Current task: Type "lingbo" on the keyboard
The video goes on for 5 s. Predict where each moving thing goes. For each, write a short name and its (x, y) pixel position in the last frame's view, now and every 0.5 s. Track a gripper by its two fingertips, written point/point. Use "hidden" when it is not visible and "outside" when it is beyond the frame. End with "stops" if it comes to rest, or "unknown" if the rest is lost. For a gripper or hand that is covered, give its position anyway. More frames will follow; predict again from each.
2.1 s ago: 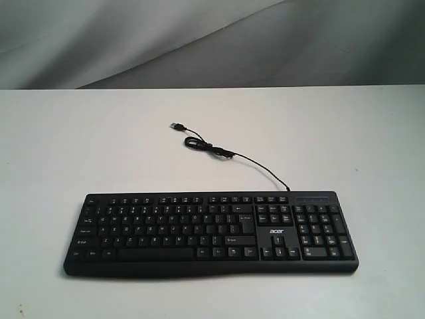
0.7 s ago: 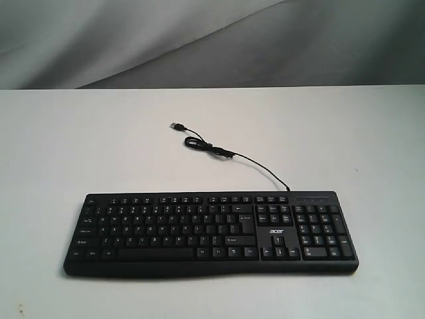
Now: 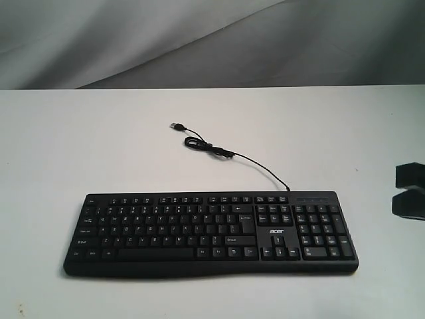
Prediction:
robot's right gripper: (400, 206)/(400, 206) (323, 170)/(323, 170) (212, 198)/(212, 198) (190, 218)/(190, 218) (190, 223)/(190, 223) (190, 216)/(190, 216) (192, 221)/(192, 221) stops

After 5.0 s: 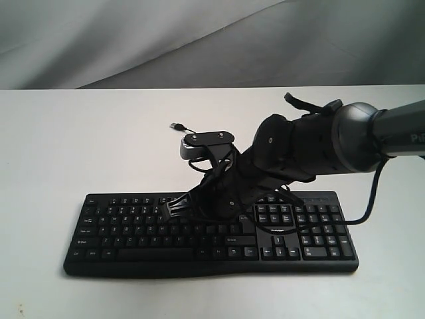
robot's right gripper: (192, 221)/(192, 221) (193, 228)/(193, 228) (191, 219)/(191, 219) (177, 211)/(177, 211) (179, 216)/(179, 216) (179, 212)/(179, 212) (179, 212)/(179, 212) (181, 216)/(181, 216) (168, 219)/(168, 219) (157, 232)/(157, 232) (158, 233)/(158, 233)

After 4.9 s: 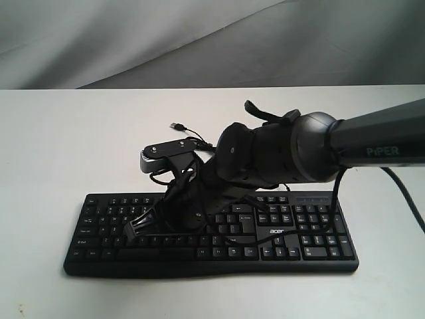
robot's right gripper: (158, 233)/(158, 233) (160, 237)/(160, 237) (161, 239)/(161, 239) (159, 233)/(159, 233) (144, 215)/(144, 215) (145, 222)/(145, 222) (142, 220)/(142, 220) (144, 226)/(144, 226) (144, 227)/(144, 227) (148, 230)/(148, 230) (139, 229)/(139, 229)

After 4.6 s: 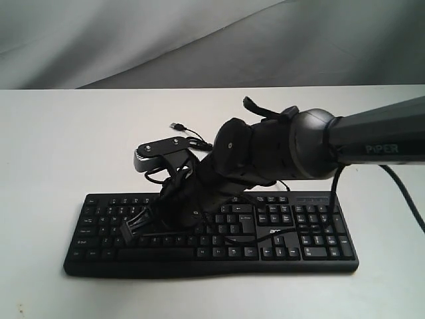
robot's right gripper: (152, 232)/(152, 232) (140, 228)/(140, 228) (142, 233)/(142, 233) (142, 232)/(142, 232) (144, 235)/(144, 235) (145, 235)/(145, 235) (146, 236)/(146, 236) (148, 240)/(148, 240) (155, 202)/(155, 202) (185, 213)/(185, 213) (193, 205)/(193, 205)

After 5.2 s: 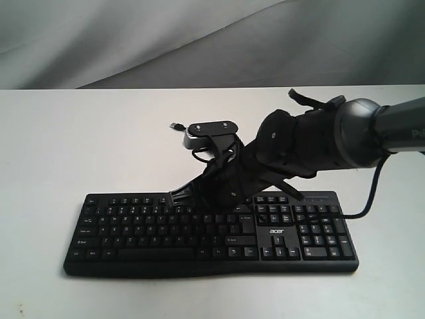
robot's right gripper: (193, 207)/(193, 207) (190, 212)/(190, 212) (191, 215)/(191, 215) (192, 217)/(192, 217) (201, 173)/(201, 173) (241, 111)/(241, 111) (284, 39)/(284, 39) outside outside outside outside

